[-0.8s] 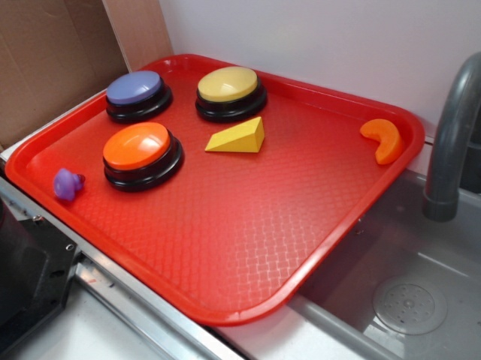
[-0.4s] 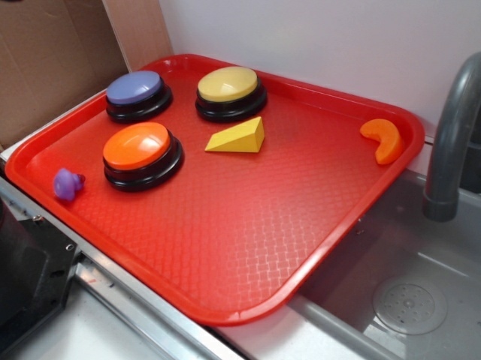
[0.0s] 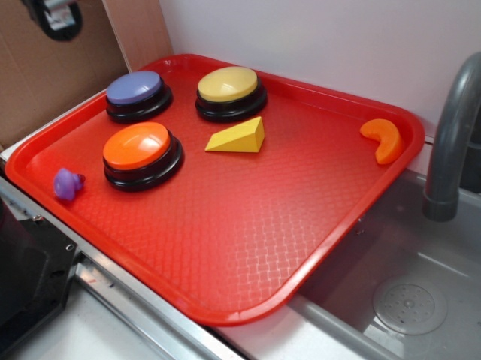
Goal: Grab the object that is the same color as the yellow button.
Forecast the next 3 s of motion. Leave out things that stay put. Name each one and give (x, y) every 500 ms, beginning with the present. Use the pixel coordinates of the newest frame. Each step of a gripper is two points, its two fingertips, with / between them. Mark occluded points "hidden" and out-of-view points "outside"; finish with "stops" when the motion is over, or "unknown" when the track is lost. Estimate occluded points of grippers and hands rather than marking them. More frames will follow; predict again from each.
yellow wedge block: (240, 138) (240, 138) (240, 138) (239, 137) (239, 137) (234, 136) (228, 136)
robot's right gripper: (55, 8)/(78, 29) (192, 45)/(191, 82) (266, 99)/(249, 134) (277, 121)/(258, 155) (279, 125)/(260, 158) (274, 132)/(257, 156) (265, 117)/(248, 141)

